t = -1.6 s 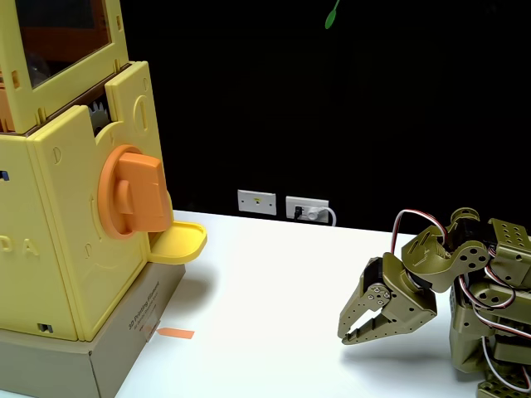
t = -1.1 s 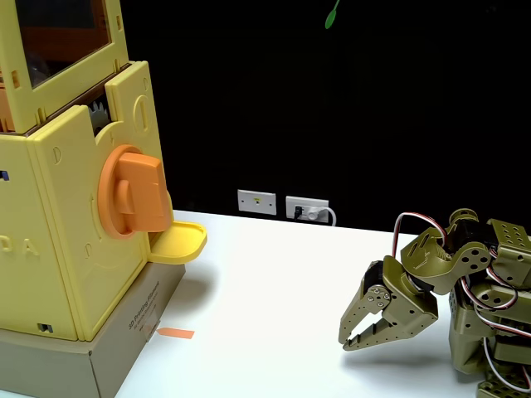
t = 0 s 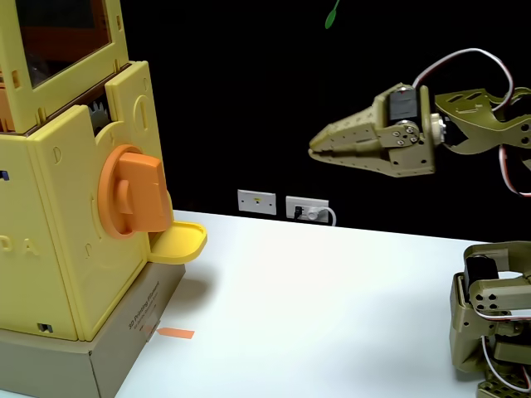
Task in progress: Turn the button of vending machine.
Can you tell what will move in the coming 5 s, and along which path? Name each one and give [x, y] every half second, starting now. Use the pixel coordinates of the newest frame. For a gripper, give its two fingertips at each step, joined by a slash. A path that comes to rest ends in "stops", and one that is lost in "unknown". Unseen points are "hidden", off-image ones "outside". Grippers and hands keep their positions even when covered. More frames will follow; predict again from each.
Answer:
gripper: [300, 158]/[300, 158] [231, 167]/[231, 167] [228, 193]/[228, 193] [197, 199]/[184, 214] [169, 188]/[152, 199] [152, 188]/[136, 198] [147, 184]/[140, 189] [146, 187]/[142, 190] [144, 188]/[141, 187] [141, 195]/[141, 185] [143, 196]/[147, 190]

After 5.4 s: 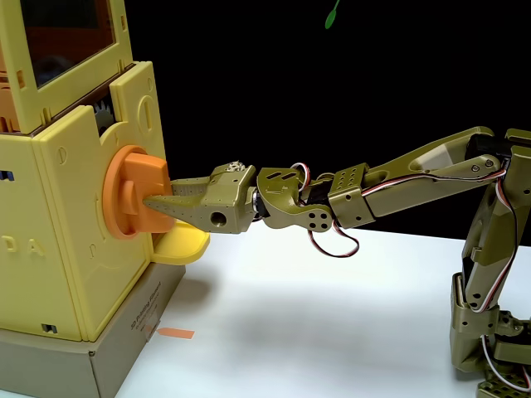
gripper: [142, 196]/[146, 192] [139, 198]/[147, 191] [142, 200]/[152, 190] [199, 221]/[200, 172] [206, 206]/[190, 205] [186, 187]/[165, 208] [164, 181]/[139, 199] [148, 178]/[136, 187] [145, 186]/[141, 189] [143, 190]/[140, 189] [139, 193]/[139, 184]

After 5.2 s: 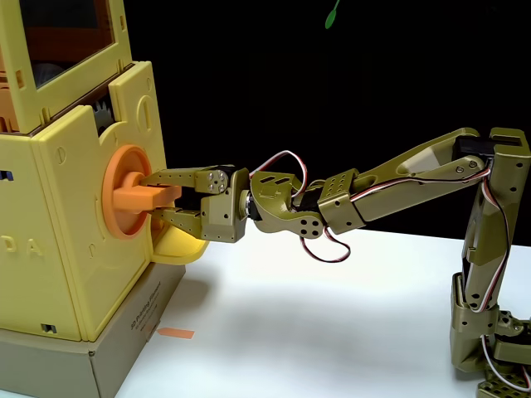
gripper: [139, 194]/[140, 183] [137, 195]/[141, 191] [137, 194]/[141, 191] [132, 203]/[146, 187] [170, 198]/[177, 171] [258, 211]/[256, 186] [305, 272]/[305, 271] [334, 326]/[334, 326] [350, 340]/[350, 340] [348, 342]/[348, 342] [343, 339]/[343, 339]

